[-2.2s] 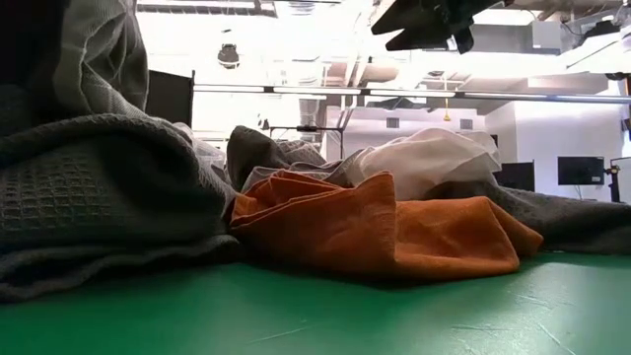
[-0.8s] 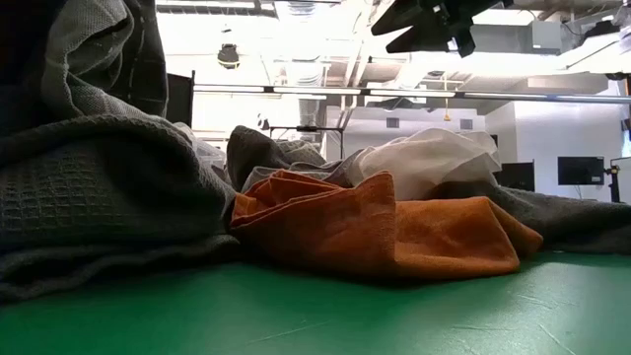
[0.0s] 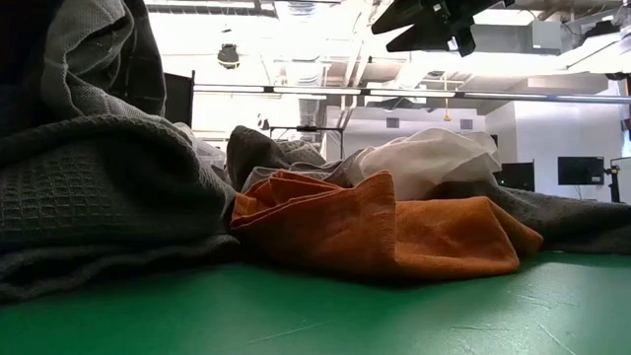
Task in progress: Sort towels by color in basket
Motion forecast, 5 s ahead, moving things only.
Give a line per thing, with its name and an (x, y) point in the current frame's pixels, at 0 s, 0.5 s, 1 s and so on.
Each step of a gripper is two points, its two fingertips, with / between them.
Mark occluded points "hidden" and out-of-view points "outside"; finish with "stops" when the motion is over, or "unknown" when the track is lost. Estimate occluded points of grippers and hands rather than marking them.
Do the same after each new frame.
grey checked towel: (89, 67) (79, 66) (71, 67) (76, 71) (84, 71) (84, 71) (84, 71) (84, 71) (86, 70) (90, 67) (125, 70)
robot's left gripper: outside outside outside outside outside outside outside (146, 55)/(120, 17) (122, 103)/(90, 70) (128, 63)/(128, 63) outside

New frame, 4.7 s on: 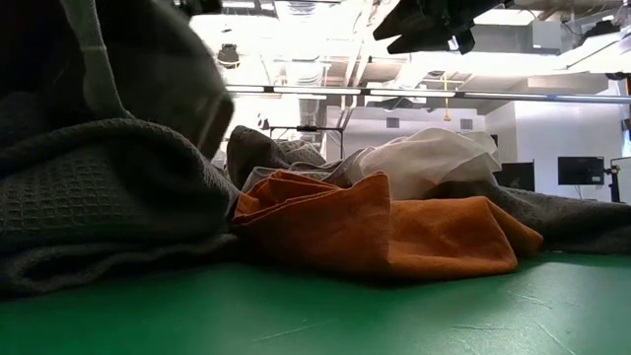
grey checked towel: (122, 71) (127, 69) (130, 67) (130, 67) (129, 71) (118, 79) (120, 79) (136, 53) (103, 61) (81, 66) (75, 68)
robot's left gripper: outside outside outside outside (177, 49)/(151, 14) (133, 82)/(89, 41) (124, 67)/(124, 67) outside outside outside outside

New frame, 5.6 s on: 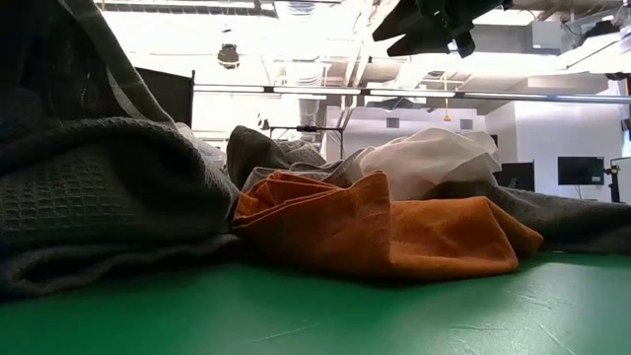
grey checked towel: (69, 71) (69, 71) (79, 71) (108, 63) (136, 55) (138, 71) (131, 76) (119, 76) (106, 75) (106, 72) (146, 46)
grey waffle-weave towel: (108, 201) (108, 201) (108, 201) (128, 200) (147, 199) (140, 199) (138, 199) (136, 199) (133, 199) stops
clear plastic bin: (14, 108) (14, 108) (14, 108) (25, 99) (36, 89) (39, 97) (38, 119) (37, 124) (36, 126) (36, 124) (40, 106)
robot's left gripper: outside outside (3, 15)/outside outside outside (74, 4)/outside (77, 45)/(32, 12) (128, 12)/outside (149, 55)/(119, 9) (123, 71)/(116, 64) (174, 11)/(173, 11)

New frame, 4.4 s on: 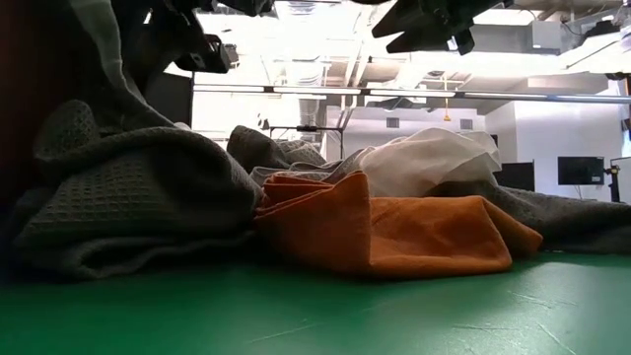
grey checked towel: (101, 75) (141, 49) (148, 20) hidden hidden hidden hidden hidden hidden hidden hidden
clear plastic bin: (36, 126) (39, 108) (41, 99) (41, 108) (41, 117) (40, 120) stops
robot's left gripper: (127, 75)/(110, 58) (164, 26)/(163, 26) outside outside outside outside outside outside outside outside outside

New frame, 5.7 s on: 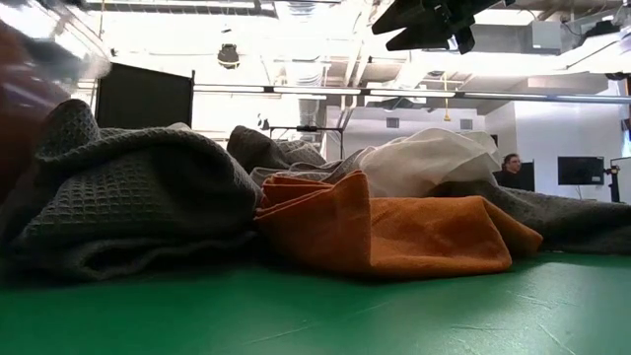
grey checked towel: (49, 51) (44, 45) (39, 39) (39, 36) (50, 40) (49, 68) (40, 106) (34, 143) (30, 166) (27, 172) (24, 186)
grey waffle-weave towel: (130, 199) (130, 199) (130, 199) (130, 199) (136, 200) (183, 199) (207, 197) (200, 197) stops
orange towel: (391, 229) (391, 229) (391, 229) (391, 229) (391, 229) (400, 228) (405, 227) stops
clear plastic bin: (37, 122) (36, 121) (34, 120) (34, 120) (42, 125) (59, 134) (57, 135) (41, 131) (32, 128) stops
robot's left gripper: outside outside outside (41, 32)/outside (8, 92)/outside outside outside outside outside outside outside

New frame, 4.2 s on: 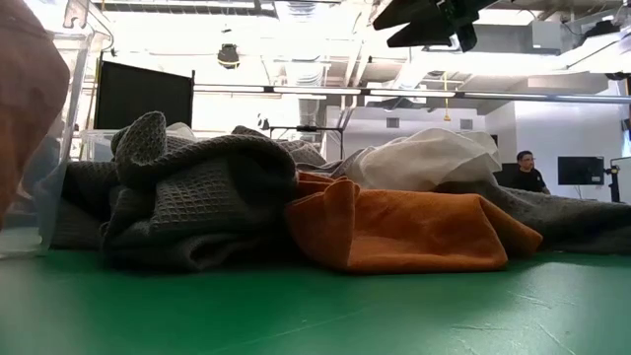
grey checked towel: (30, 166) (26, 176) (24, 192) (21, 194) stops
white towel: (422, 170) (422, 170) (422, 170) (422, 170) (422, 170) (422, 170) (422, 170) (422, 170) (422, 170) (426, 163) (431, 155)
grey textured towel: (537, 217) (537, 217) (537, 217) (537, 217) (537, 217) (537, 217) (537, 217) (537, 217) (537, 217) (498, 195) (449, 167)
robot's left gripper: outside outside outside outside outside (231, 82)/(224, 81) (256, 152)/(251, 151) (264, 103)/(257, 98) (254, 173)/(247, 175) (255, 111)/(255, 111) outside
robot's right gripper: (375, 27)/(388, 44) (373, 30)/(387, 47) (374, 33)/(388, 49) (374, 32)/(388, 49) (346, 64)/(361, 76) (349, 98)/(361, 105) (364, 117)/(374, 119) (379, 103)/(389, 108) (376, 105)/(387, 109) (377, 104)/(387, 108) (357, 77)/(368, 82)

